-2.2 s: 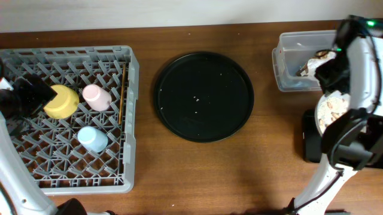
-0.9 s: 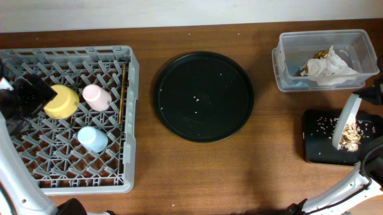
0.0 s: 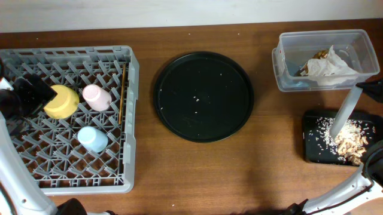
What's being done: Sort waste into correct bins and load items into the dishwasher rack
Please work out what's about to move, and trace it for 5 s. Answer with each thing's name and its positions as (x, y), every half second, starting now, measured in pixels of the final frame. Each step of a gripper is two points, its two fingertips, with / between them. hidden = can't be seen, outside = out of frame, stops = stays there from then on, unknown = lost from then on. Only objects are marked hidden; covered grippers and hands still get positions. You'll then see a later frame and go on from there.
grey plate: (346, 112) (353, 114) (335, 101) (263, 83) (177, 79) (112, 82) (112, 82) (113, 79) stops
robot's right gripper: (358, 85)/(358, 85) (368, 90)/(368, 90) (354, 72)/(354, 73) (247, 65)/(247, 65) (124, 54)/(125, 54) (102, 67)/(102, 67) (101, 59)/(119, 68) (195, 57)/(229, 67) (256, 123)/(296, 123) (284, 154)/(325, 145) (282, 139)/(318, 136)

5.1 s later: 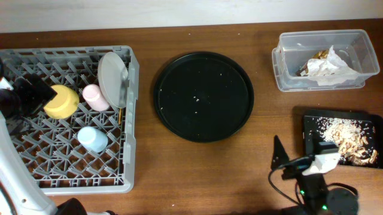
robot's left gripper: (22, 122)/(52, 94) (22, 122)/(52, 94) (22, 122)/(52, 94) (22, 122)/(52, 94) (20, 126)/(51, 99) (62, 120)/(99, 111) (81, 134)/(116, 130) (94, 138)/(127, 137) stops
robot's right gripper: (275, 134)/(310, 130) (265, 127)/(297, 121) (272, 129)/(304, 128) stops

